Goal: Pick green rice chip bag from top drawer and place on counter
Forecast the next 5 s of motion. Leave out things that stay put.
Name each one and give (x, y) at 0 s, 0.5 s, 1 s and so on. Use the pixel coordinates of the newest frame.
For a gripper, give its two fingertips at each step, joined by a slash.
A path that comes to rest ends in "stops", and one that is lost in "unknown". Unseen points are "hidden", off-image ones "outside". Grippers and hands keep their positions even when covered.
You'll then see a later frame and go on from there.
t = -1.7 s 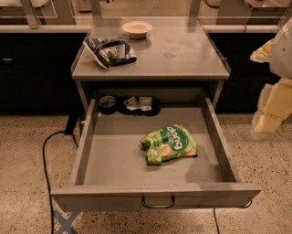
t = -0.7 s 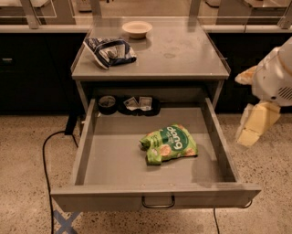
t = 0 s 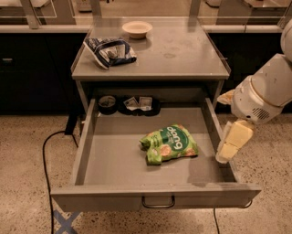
green rice chip bag: (169, 144) (169, 144) (169, 144) (169, 144) (169, 144) (169, 144) (168, 144) (168, 145) (165, 141) (162, 134) (152, 109)
robot gripper: (221, 161)/(218, 100) (207, 160)/(204, 102) (190, 159)/(188, 106) (177, 160)/(175, 112) (170, 162)/(168, 117) (162, 164)/(160, 121) (155, 167)/(154, 127) (149, 167)/(149, 134) (147, 159)/(147, 133) (144, 149)/(145, 128) (135, 123)/(135, 102)

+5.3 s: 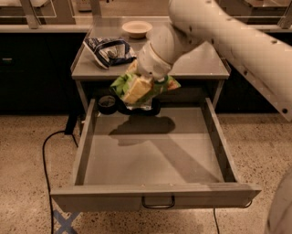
green rice chip bag: (144, 87) (140, 58) (150, 39) (161, 28) (161, 33) (162, 37) (166, 43) (171, 43) (179, 42) (184, 50) (185, 55)
robot gripper: (126, 101)/(127, 77) (120, 73)/(122, 46) (130, 55)/(131, 28) (139, 44)/(141, 19) (140, 46)/(143, 24) (141, 48)/(145, 30) (146, 52)/(150, 35) (151, 51)/(155, 35) (160, 50)/(163, 34) (164, 57)/(168, 42) (165, 61)/(168, 46)

